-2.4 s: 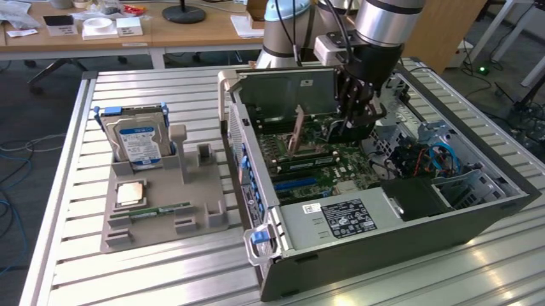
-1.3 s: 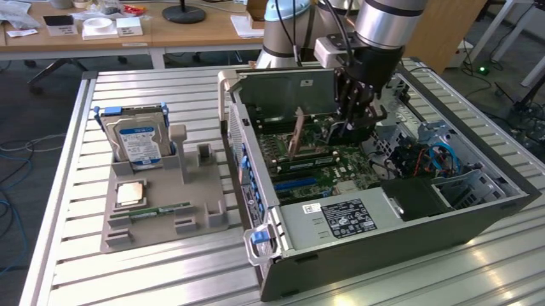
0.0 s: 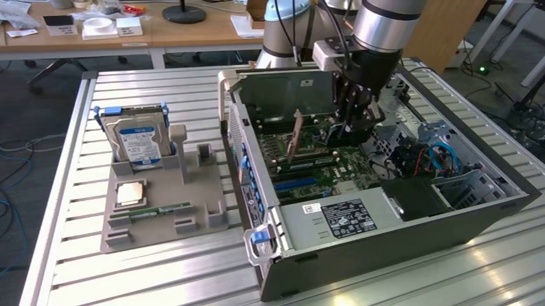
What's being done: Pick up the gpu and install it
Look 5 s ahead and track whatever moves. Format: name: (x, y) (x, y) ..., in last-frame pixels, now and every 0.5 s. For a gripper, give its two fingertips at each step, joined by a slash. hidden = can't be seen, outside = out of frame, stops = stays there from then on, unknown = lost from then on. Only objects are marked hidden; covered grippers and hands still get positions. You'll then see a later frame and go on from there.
graphics card with metal bracket: (328, 139) (327, 140) (326, 141) (325, 142) (324, 142) (323, 143) (322, 144) stops
gripper: (339, 131)/(343, 137) (337, 131)/(341, 137) (336, 132)/(340, 138) (335, 133)/(339, 140) (335, 133)/(339, 140) (333, 134)/(337, 140) (332, 135)/(335, 142) stops

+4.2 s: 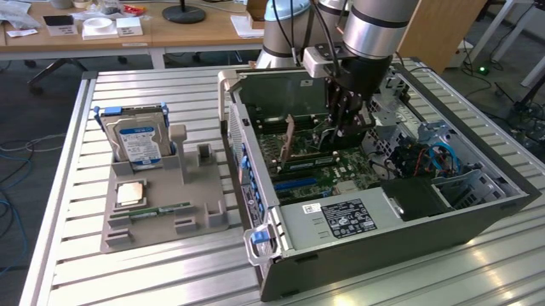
graphics card with metal bracket: (321, 144) (320, 146) (319, 147) (318, 149) (317, 150) (316, 151) (315, 153) (313, 154) (312, 155) stops
gripper: (332, 135)/(335, 142) (331, 136)/(335, 143) (330, 138)/(333, 144) (329, 140)/(332, 146) (327, 142)/(331, 149) (326, 144)/(330, 151) (324, 146)/(327, 153) (322, 147)/(325, 154) (320, 149)/(323, 155) (318, 151)/(321, 157) (317, 153)/(320, 160)

